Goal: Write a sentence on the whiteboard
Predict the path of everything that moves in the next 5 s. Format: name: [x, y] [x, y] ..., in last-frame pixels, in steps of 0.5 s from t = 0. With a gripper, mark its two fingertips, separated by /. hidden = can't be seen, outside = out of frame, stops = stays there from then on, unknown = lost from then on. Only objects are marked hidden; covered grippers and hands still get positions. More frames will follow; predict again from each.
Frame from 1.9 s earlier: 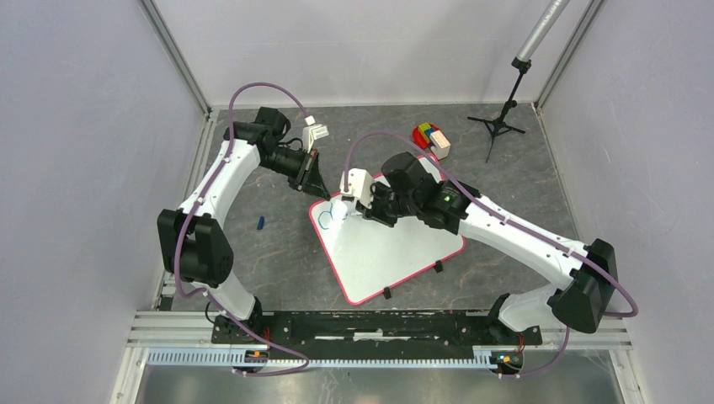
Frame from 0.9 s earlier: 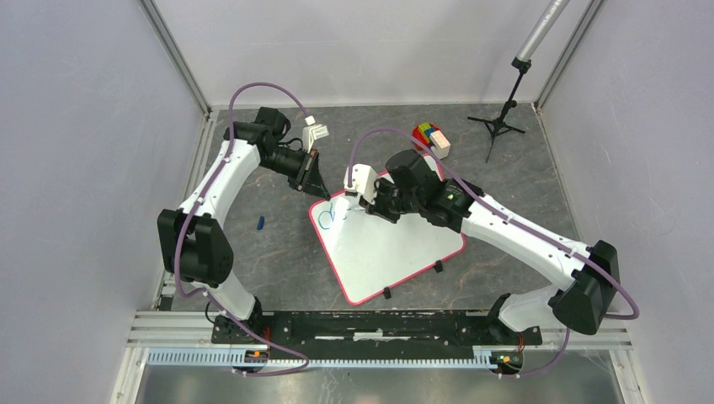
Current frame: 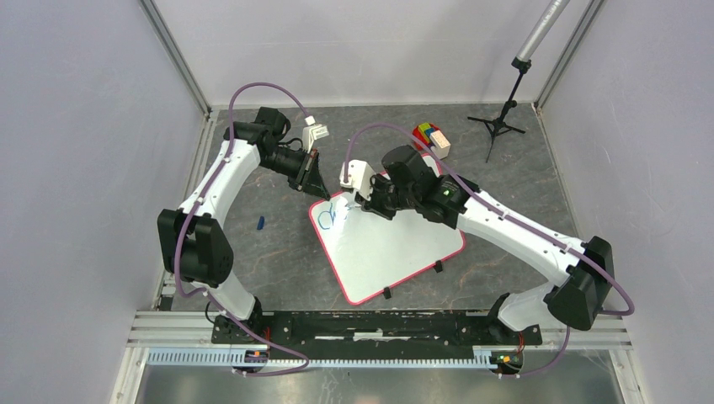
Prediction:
blue-ink marker: [361, 205] [362, 214] [366, 214] [370, 209] [368, 206] [369, 208] [371, 209] [371, 209] [375, 206] stops
robot's right gripper: [363, 206]/[364, 203] [364, 214]/[365, 211] [368, 216]/[369, 213] [369, 206]/[370, 203] [369, 206]/[370, 203] [371, 204]/[371, 201] [374, 210]/[374, 207] [373, 210]/[374, 207] [375, 205]/[376, 202] stops

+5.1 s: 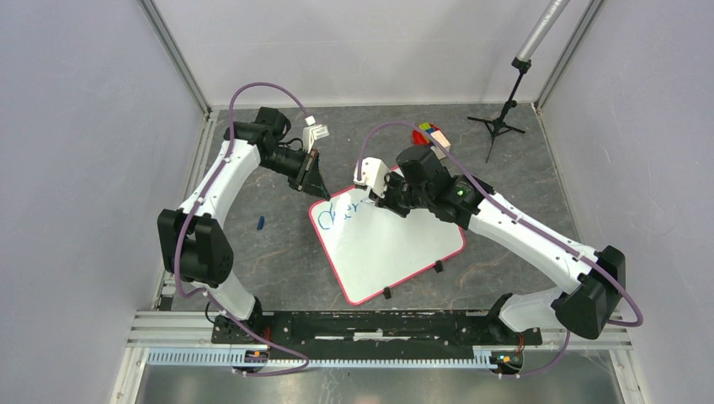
blue-ink marker: [377, 202] [377, 206] [379, 209] [379, 213] [380, 209] [393, 201] [394, 200] [397, 199] [406, 193] [407, 192] [403, 188]
robot's right gripper: [378, 202]/[379, 199] [378, 207]/[379, 204] [382, 208]/[383, 205] [378, 215]/[378, 212] [383, 202]/[384, 199] [390, 202]/[391, 199] [393, 200]/[394, 197] [397, 199]/[398, 196] [406, 192]/[407, 189] [403, 190]/[404, 187] [401, 188]/[402, 186]

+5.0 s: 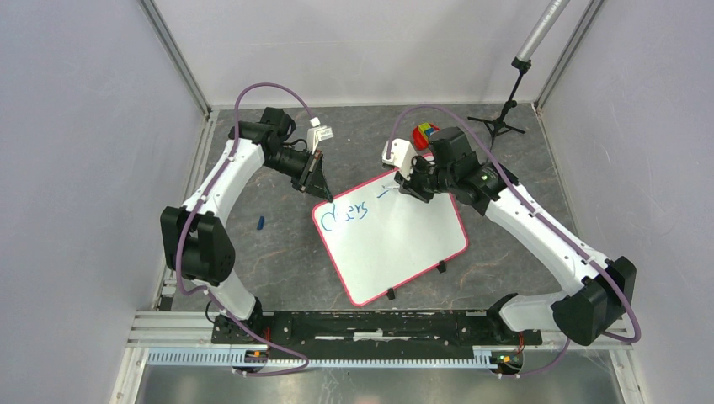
blue-ink marker: [403, 187] [406, 200] [408, 200] [411, 194] [411, 194] [413, 196] [413, 192] [410, 189] [408, 191] [415, 190] [429, 183]
robot's right gripper: [401, 188]/[402, 186] [404, 199]/[405, 197] [407, 199]/[408, 197] [411, 192]/[412, 189] [408, 190]/[409, 187] [412, 197]/[413, 194] [414, 193]/[415, 190] [411, 190]/[412, 187] [407, 191]/[408, 188] [411, 191]/[412, 188] [426, 184]/[427, 181]

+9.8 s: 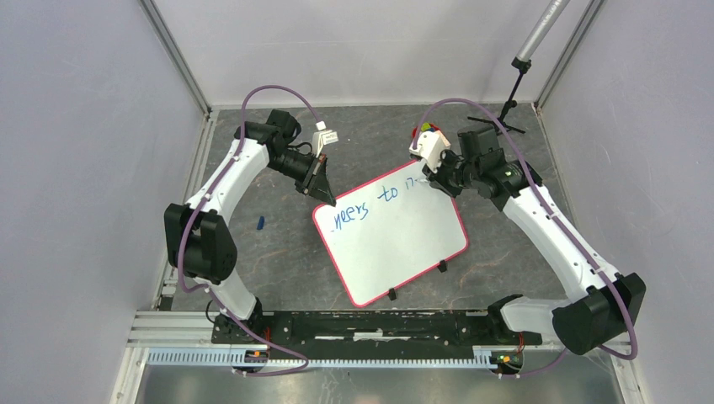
blue-ink marker: [433, 182] [433, 179] [433, 176] [434, 176] [436, 175] [436, 176] [436, 179] [435, 176] [436, 177] [438, 172] [440, 167]
robot's right gripper: [432, 183]/[433, 180] [435, 178]/[436, 176] [431, 177]/[433, 174] [432, 185]/[434, 182] [437, 181]/[438, 178] [436, 176]/[438, 174] [439, 183]/[440, 180] [438, 178]/[440, 175] [439, 177]/[441, 174] [444, 179]/[445, 176] [442, 167]/[443, 164]

